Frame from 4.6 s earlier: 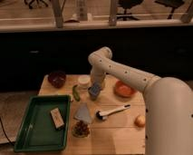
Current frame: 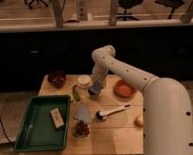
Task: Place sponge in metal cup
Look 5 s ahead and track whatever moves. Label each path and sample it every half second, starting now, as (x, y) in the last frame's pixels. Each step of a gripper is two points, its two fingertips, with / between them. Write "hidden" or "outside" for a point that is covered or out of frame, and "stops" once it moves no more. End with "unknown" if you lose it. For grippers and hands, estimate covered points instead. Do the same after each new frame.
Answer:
blue sponge: (96, 88) (96, 87) (96, 87) (96, 87) (94, 88) (92, 88) (90, 88) (91, 88) (92, 88) stops
robot's right gripper: (97, 86)/(96, 85) (98, 86)/(96, 85) (98, 86)/(97, 85) (98, 86)/(96, 85) (95, 86)/(94, 86) (96, 88)/(90, 85) (100, 89)/(85, 82) stops

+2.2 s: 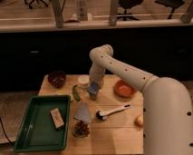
robot's right gripper: (95, 87)/(93, 86) (98, 88)/(88, 84) (101, 89)/(84, 81) stops

